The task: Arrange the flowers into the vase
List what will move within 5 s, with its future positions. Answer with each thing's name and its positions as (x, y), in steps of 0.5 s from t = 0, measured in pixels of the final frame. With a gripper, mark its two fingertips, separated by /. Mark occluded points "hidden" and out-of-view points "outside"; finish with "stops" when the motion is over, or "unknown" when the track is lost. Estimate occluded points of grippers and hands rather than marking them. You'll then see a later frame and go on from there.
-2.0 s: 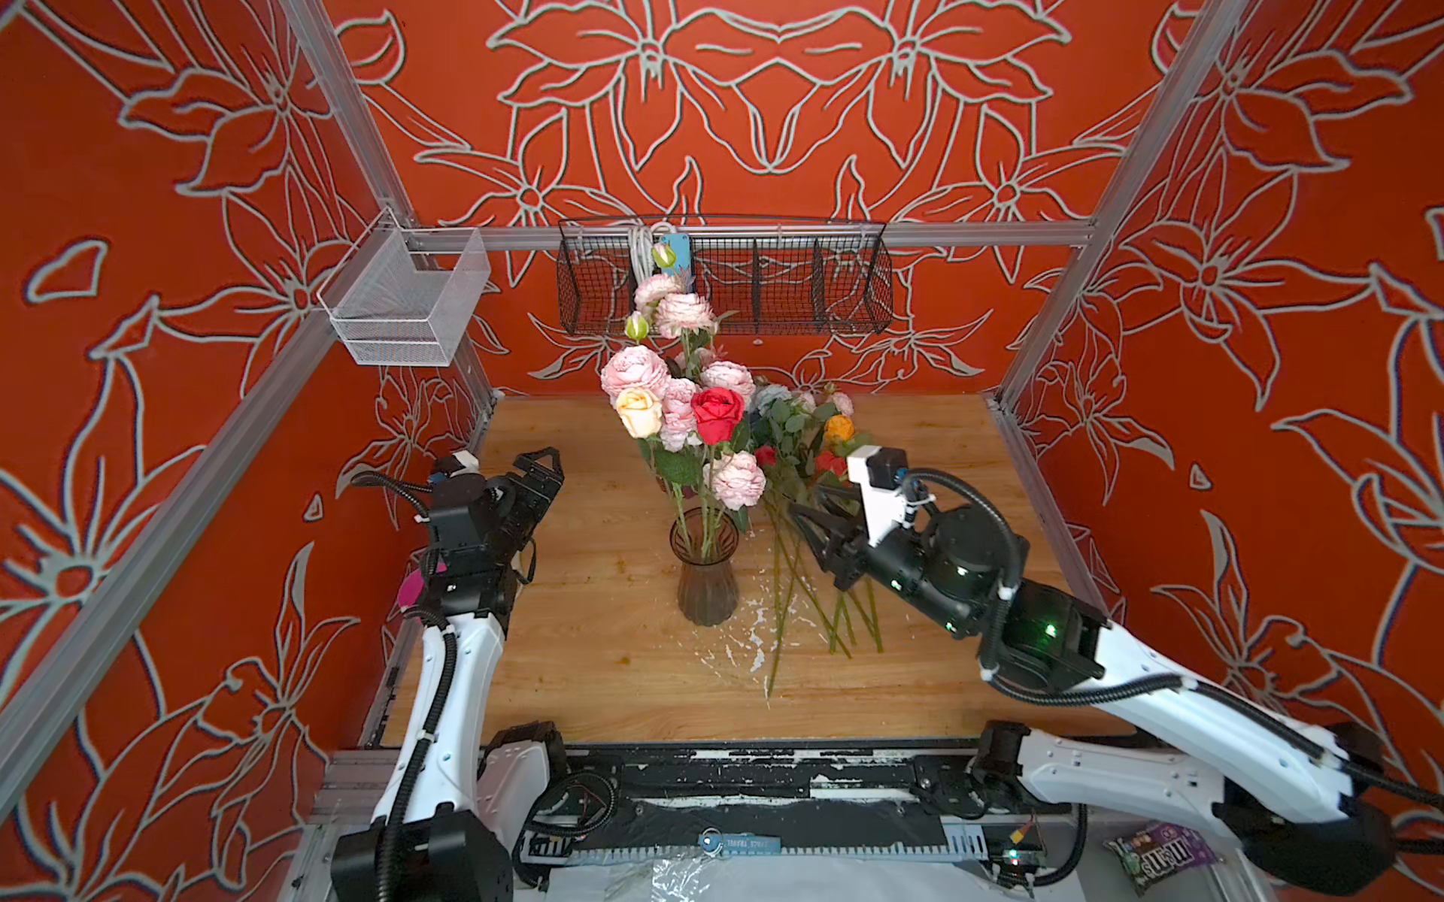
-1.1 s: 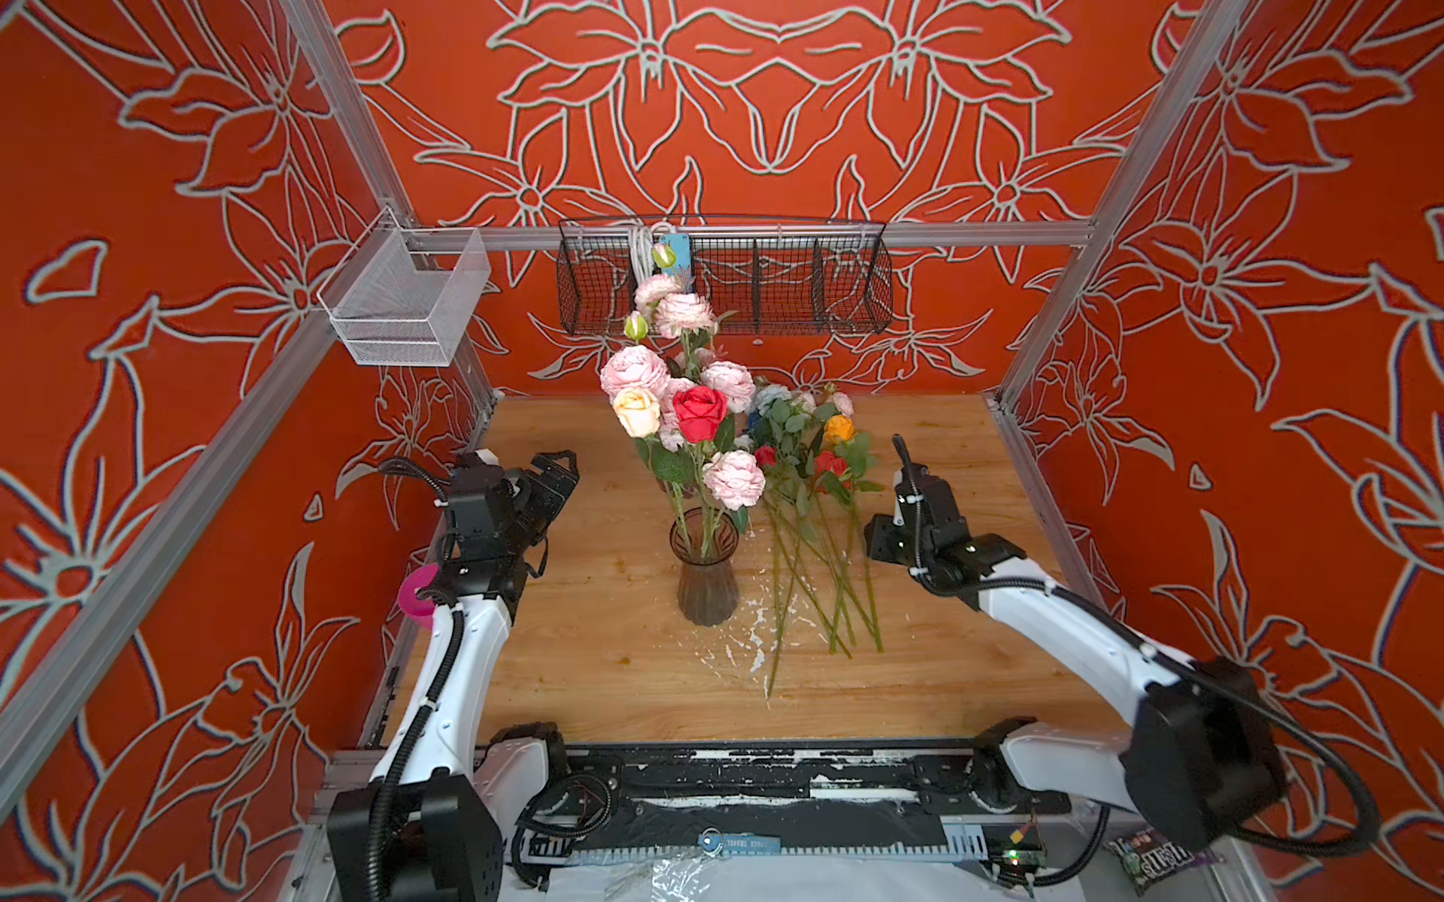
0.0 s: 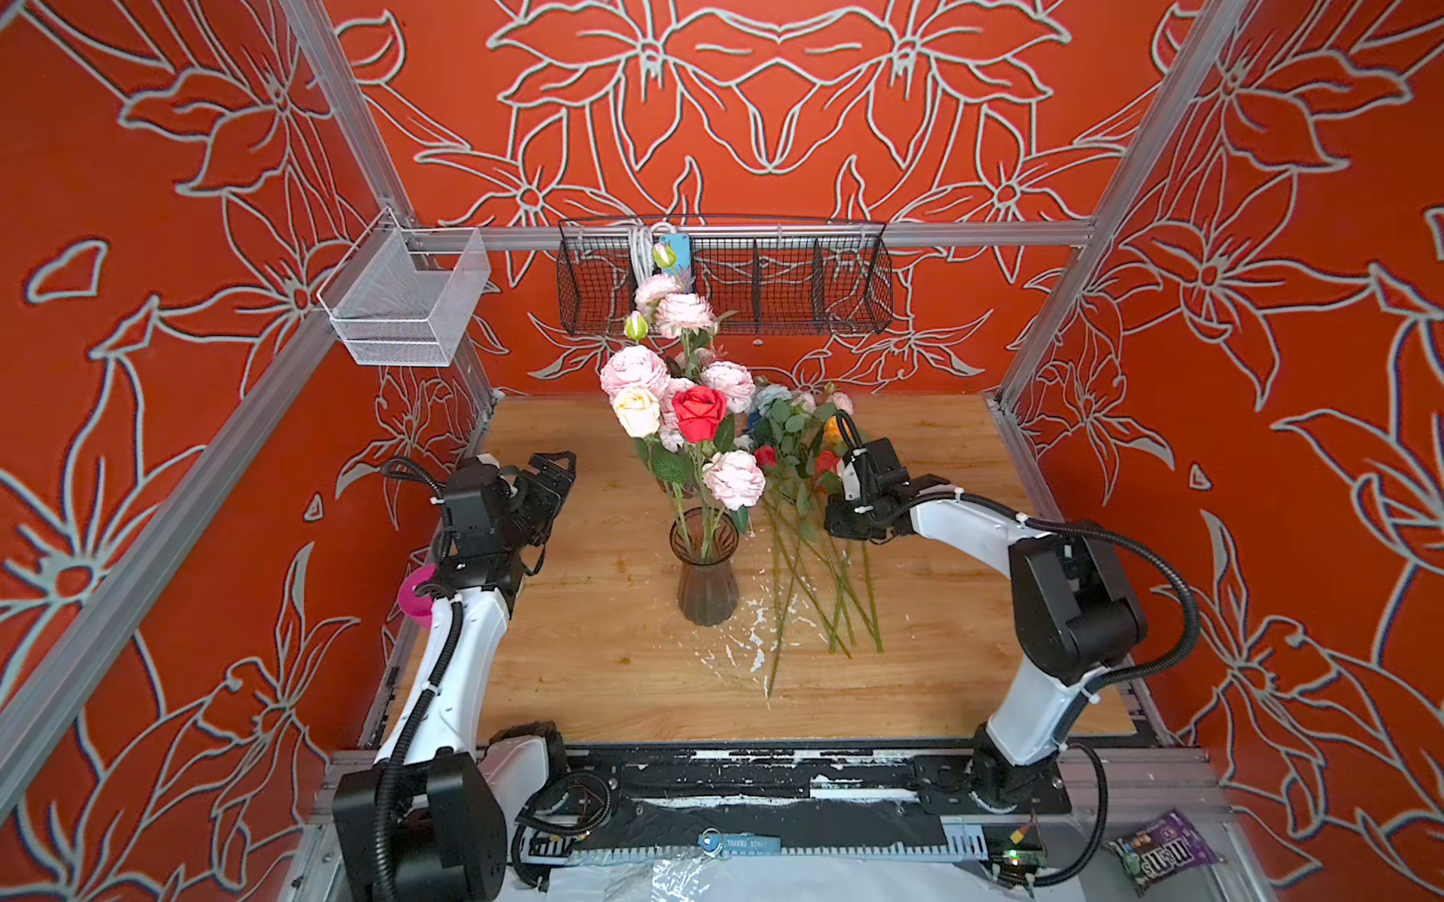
white rose: (821, 487) (821, 487) (823, 487) (837, 469) (846, 459) (854, 448) (858, 421) (854, 368) (849, 315) (790, 322) (718, 345)
right gripper: (826, 528)/(837, 516) (824, 537)/(835, 528) (825, 538)/(833, 531) (837, 530)/(842, 523) (842, 523)/(847, 517) (848, 516)/(852, 511) (844, 501)/(849, 497) (829, 475)/(833, 470) (813, 449)/(818, 443) (765, 452)/(770, 445) (708, 462)/(715, 456)

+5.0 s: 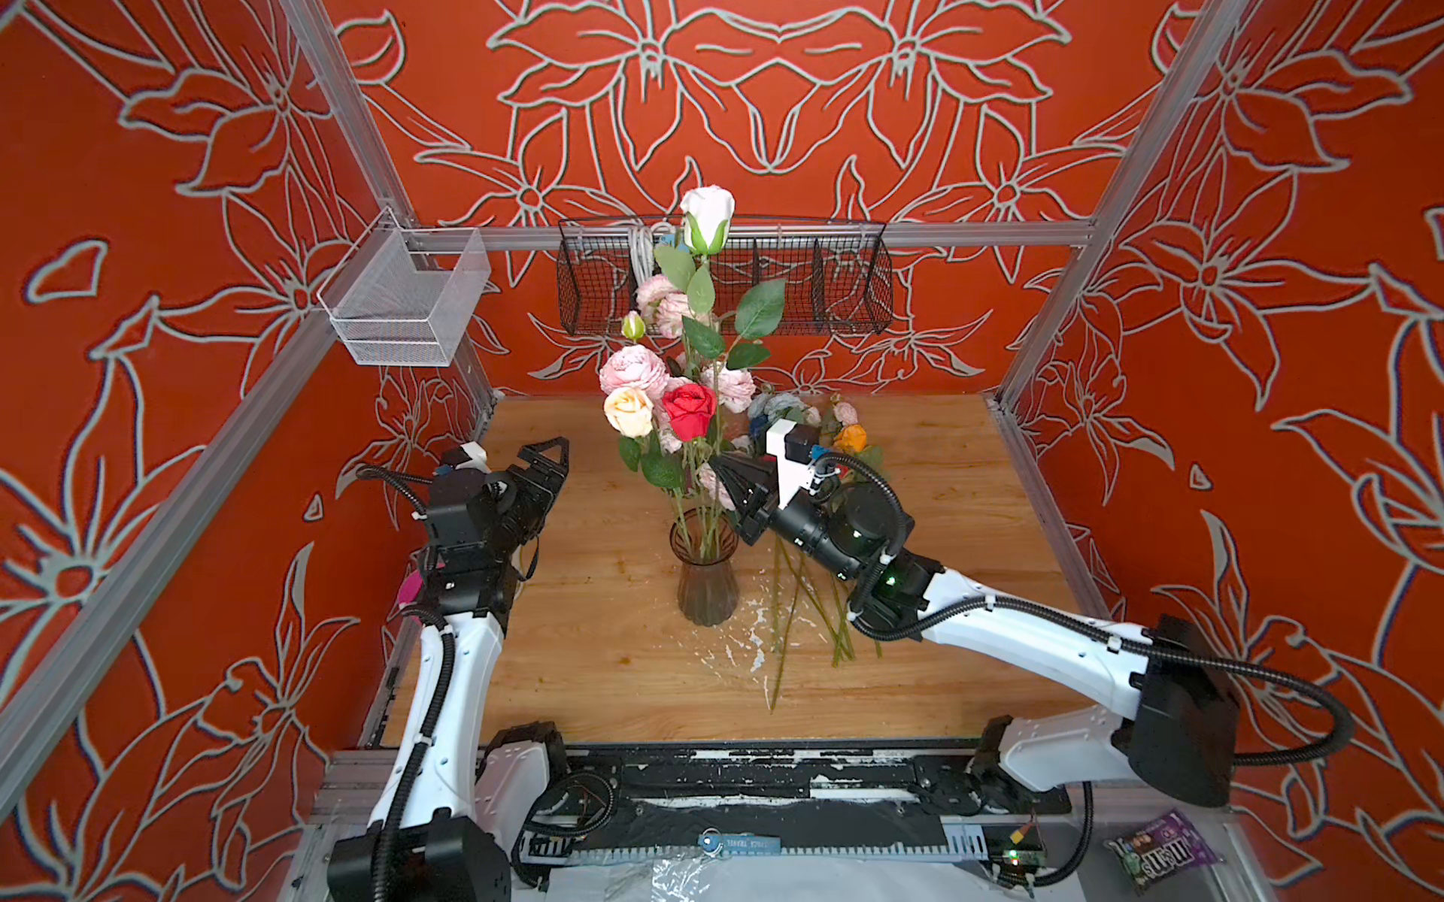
white rose: (718, 345) (708, 440) (708, 437) (707, 437) (710, 443) stops
open red rose: (693, 462) (666, 494) (619, 504) (608, 508) stops
left gripper: (562, 437)/(569, 458) (562, 437)/(569, 458) (562, 437)/(569, 458) (562, 437)/(569, 458) (562, 437)/(569, 458) (562, 437)/(569, 458) (562, 437)/(569, 458) (559, 436)/(566, 456) (553, 443)/(561, 464) (552, 474)/(565, 495) (568, 515)/(584, 532)
right gripper: (708, 462)/(715, 456) (711, 510)/(726, 492) (739, 484)/(759, 471) (712, 474)/(727, 464) (697, 476)/(709, 467) (699, 483)/(711, 474) (690, 505)/(704, 494) (769, 518)/(791, 511) (827, 531)/(852, 526) (830, 538)/(851, 533) (785, 530)/(803, 520)

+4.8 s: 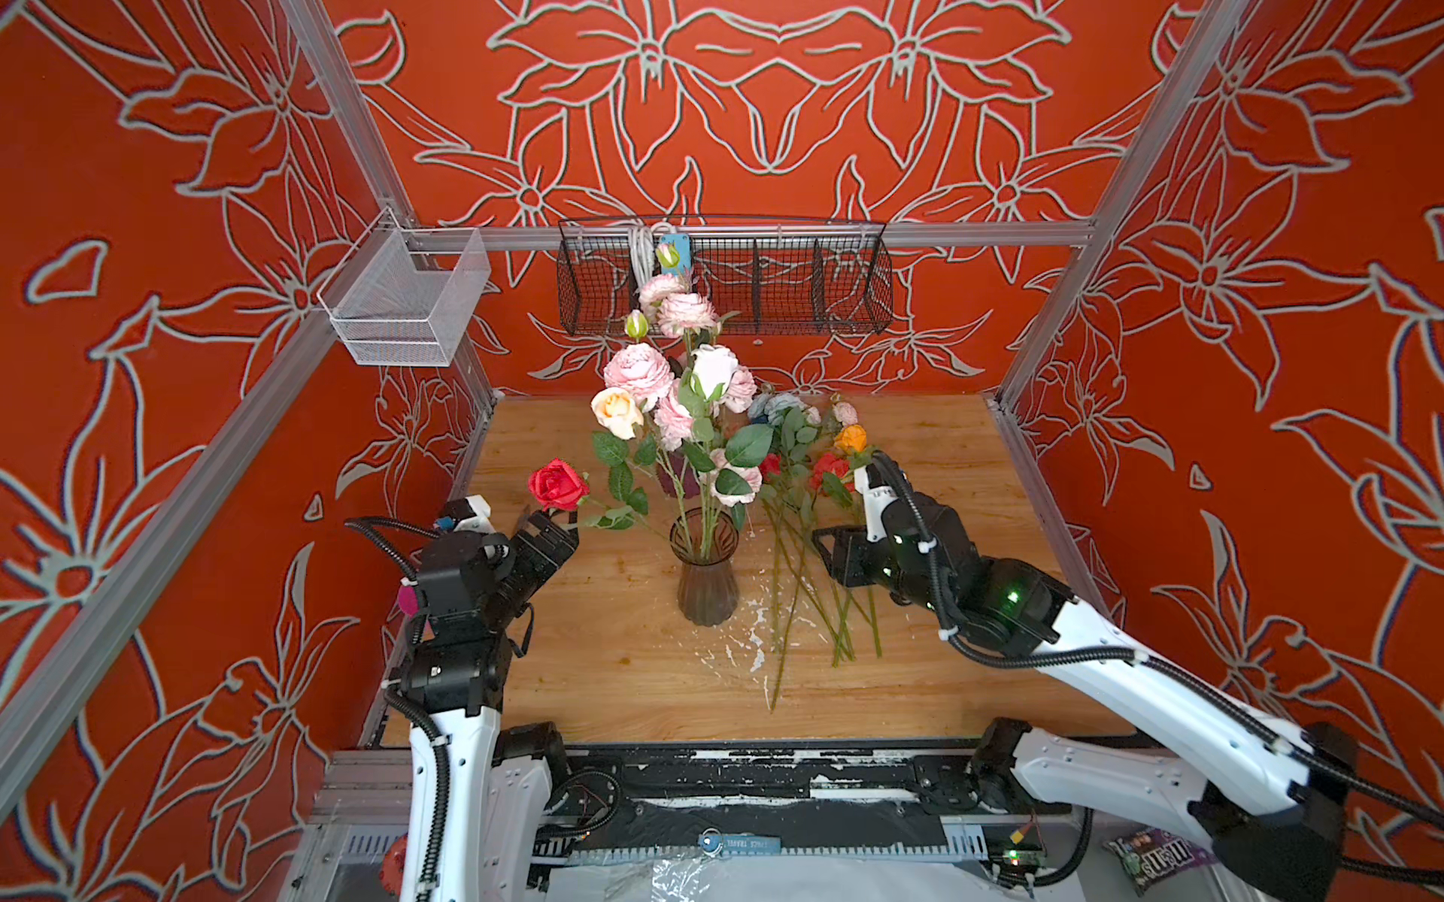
brown glass vase: (706, 571) (706, 571) (706, 571) (730, 555) (789, 516) (847, 478) (923, 461) (935, 437) (932, 421) stops
white rose: (715, 446) (715, 446) (713, 446) (744, 431) (828, 398) (912, 365) (1022, 347) (1023, 320) (1012, 308) stops
open red rose: (607, 510) (607, 510) (607, 510) (637, 501) (713, 478) (789, 456) (907, 414) (916, 384) (913, 369) (915, 364) (909, 345)
cream rose: (643, 460) (643, 460) (642, 459) (675, 446) (759, 418) (844, 390) (967, 362) (986, 326) (963, 306) stops
pink peony bunch: (686, 401) (686, 401) (685, 401) (717, 384) (800, 339) (883, 295) (1026, 301) (1036, 287) stops
left gripper: (562, 501)/(578, 523) (578, 537)/(593, 546) (583, 537)/(599, 546) (584, 536)/(600, 545) (584, 533)/(600, 542) (584, 531)/(600, 540) (579, 508)/(595, 515) (574, 479)/(590, 486) (585, 452)/(600, 459) (593, 444)/(609, 452) (597, 442)/(613, 451)
right gripper: (812, 537)/(833, 530) (745, 521)/(758, 505) (723, 529)/(731, 512) (744, 520)/(751, 507) (810, 490)/(818, 478) (876, 461)/(885, 449) (957, 444)/(966, 432) (966, 410)/(975, 398) (960, 396)/(969, 384) stops

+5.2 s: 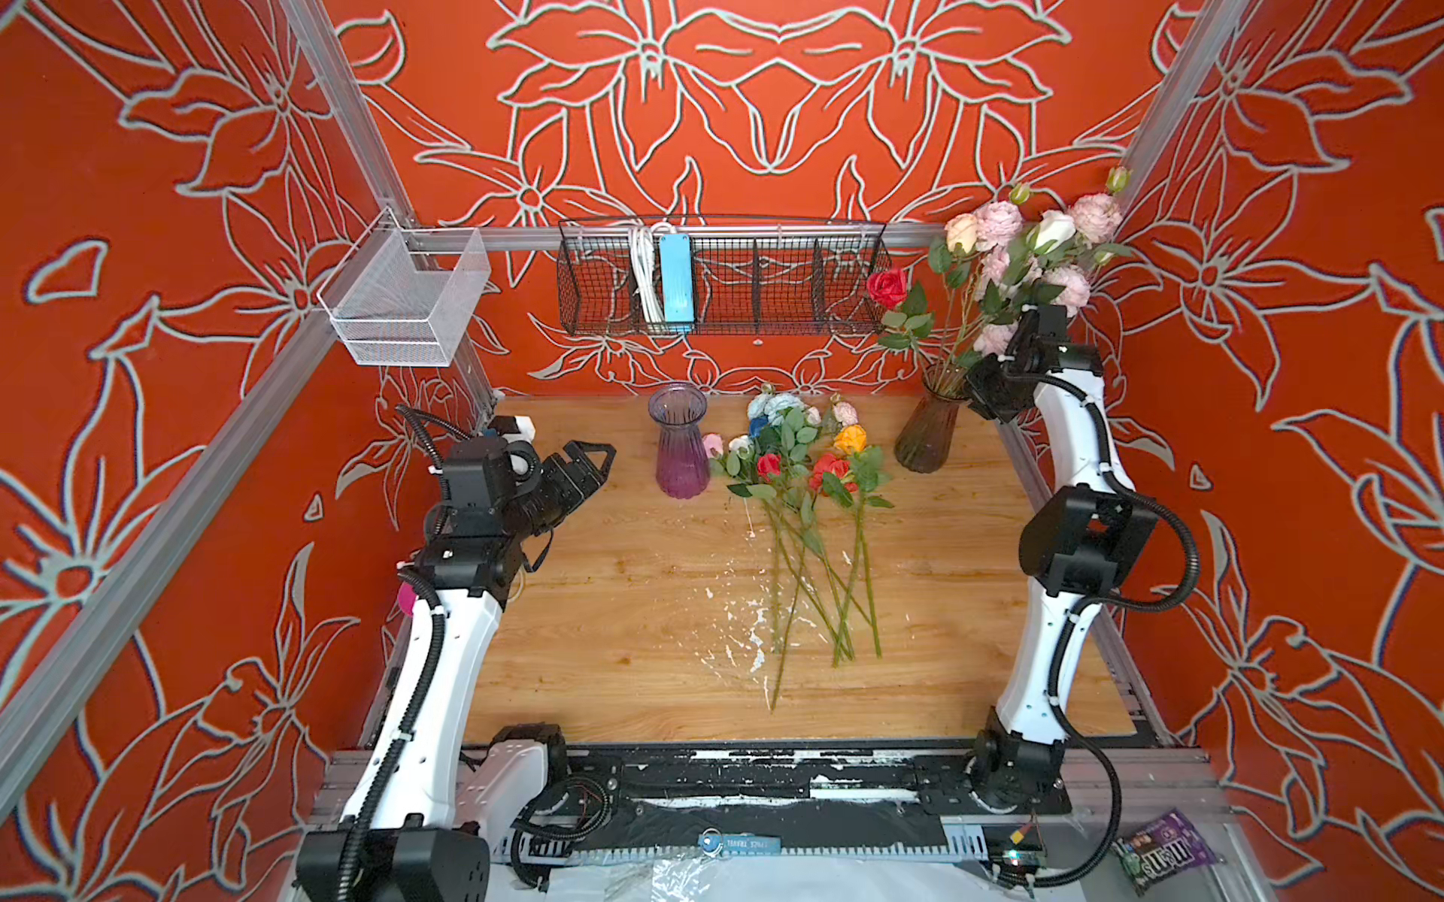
purple glass vase: (679, 442) (679, 442) (679, 442) (679, 442) (680, 448) (696, 487) (726, 552) stops
pale blue flower spray: (797, 487) (797, 487) (797, 487) (797, 487) (797, 487) (797, 487) (797, 487) (801, 486) (824, 465) (835, 466) (834, 474)
left gripper: (598, 442)/(614, 451) (630, 411)/(647, 422) (652, 395)/(662, 407) (661, 399)/(667, 410) (659, 408)/(667, 415) (673, 452)/(683, 454) (705, 520)/(715, 516) (712, 519)/(723, 514) (711, 495)/(722, 483) (716, 474)/(723, 459) (706, 455)/(714, 445)
right gripper: (963, 392)/(970, 379) (970, 398)/(982, 383) (952, 449)/(970, 439) (921, 504)/(941, 496) (909, 518)/(929, 509) (870, 533)/(888, 522) (820, 549)/(831, 534) (815, 540)/(824, 531) (825, 524)/(832, 517) stops

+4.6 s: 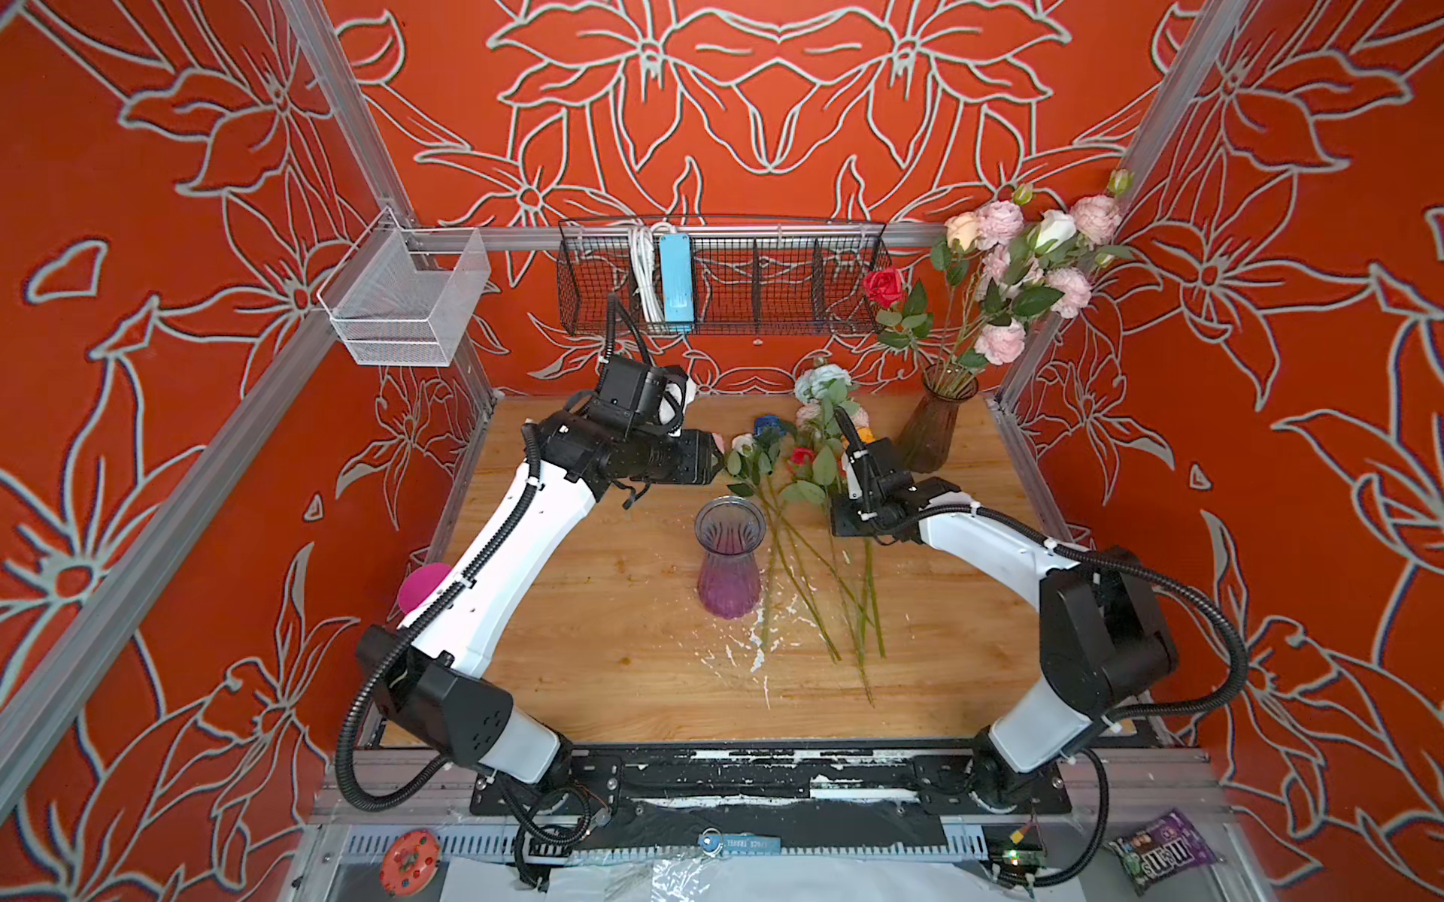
red rosebud stem: (828, 525) (829, 528) (830, 530) (830, 532) (800, 443) (771, 353) (734, 278) (691, 333) (685, 431) (687, 432) (694, 441)
left gripper: (718, 469)/(724, 453) (702, 449)/(710, 442) (686, 430)/(696, 431) (670, 410)/(681, 419) (660, 409)/(671, 419) (649, 407)/(660, 418) (638, 404)/(650, 415) (628, 402)/(640, 411) (616, 404)/(628, 413) (614, 400)/(628, 409) (645, 396)/(656, 405)
right gripper: (830, 523)/(839, 514) (832, 530)/(841, 522) (833, 537)/(842, 531) (835, 543)/(844, 539) (806, 478)/(814, 473) (777, 413)/(784, 407) (746, 357)/(752, 351) (718, 398)/(725, 393) (718, 471)/(728, 463) (749, 472)/(762, 463) (805, 500)/(817, 491)

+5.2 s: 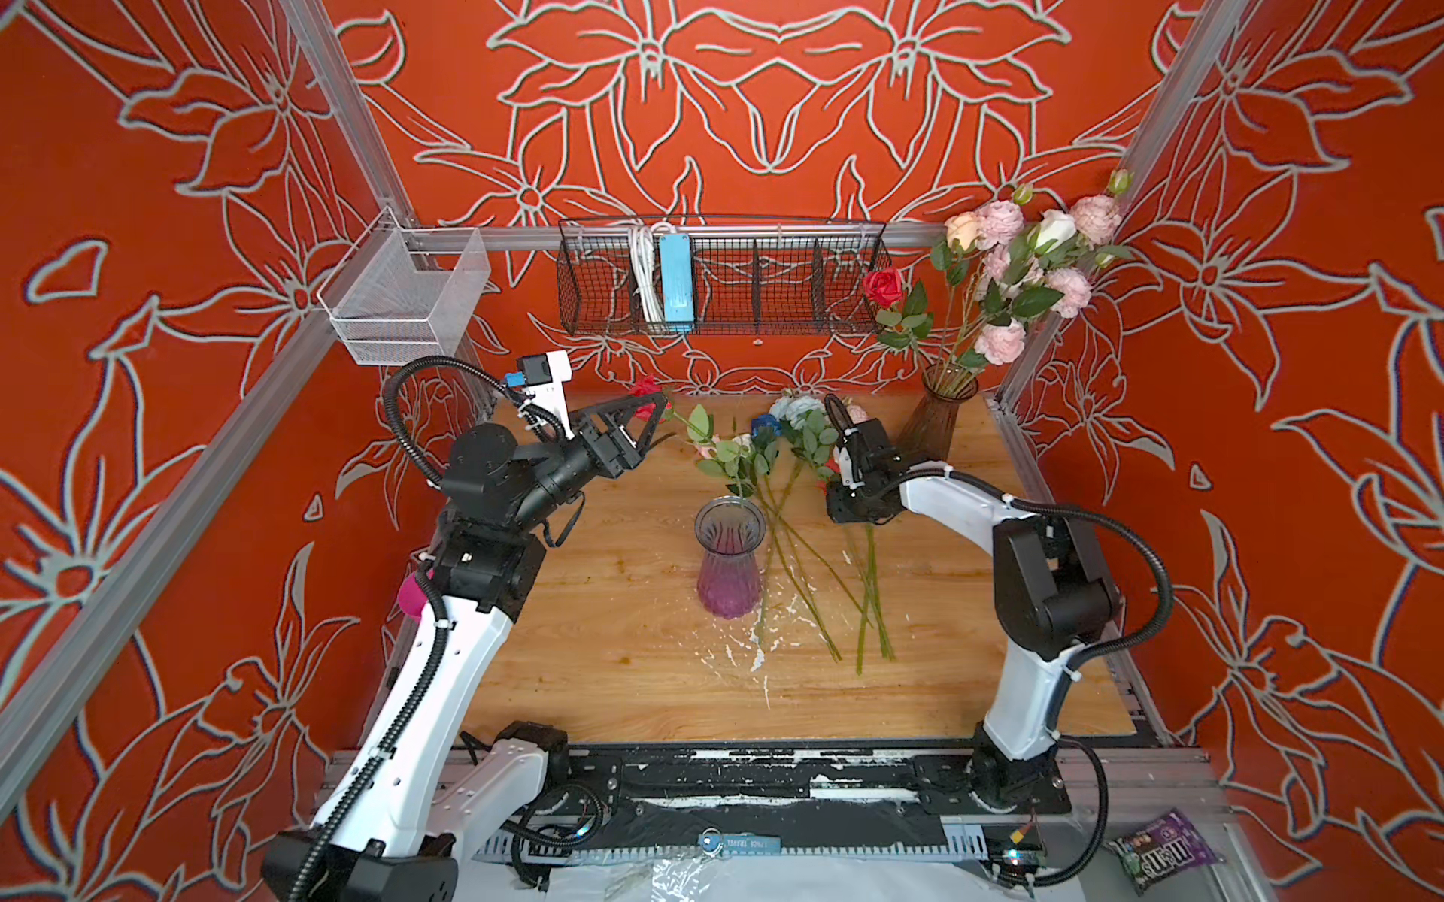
red rosebud stem: (697, 444) (654, 440) stops
pale blue flower spray: (824, 489) (821, 489) (828, 451) (833, 435) (842, 430) (840, 345) (836, 240) (791, 268) (735, 329) (711, 356) (701, 366)
left gripper: (657, 395)/(668, 404) (616, 386)/(632, 392) (609, 386)/(625, 390) (611, 386)/(627, 392) (578, 389)/(592, 398) (546, 396)/(561, 408) (516, 404)/(532, 419) (511, 411)/(526, 425) stops
right gripper: (828, 512)/(839, 503) (826, 519)/(835, 512) (828, 494)/(835, 487) (830, 489)/(837, 483) (836, 501)/(843, 494) (819, 441)/(826, 434) (796, 363)/(803, 356) (762, 394)/(768, 388) (724, 452)/(730, 448) (711, 478)/(721, 473) (714, 489)/(730, 480)

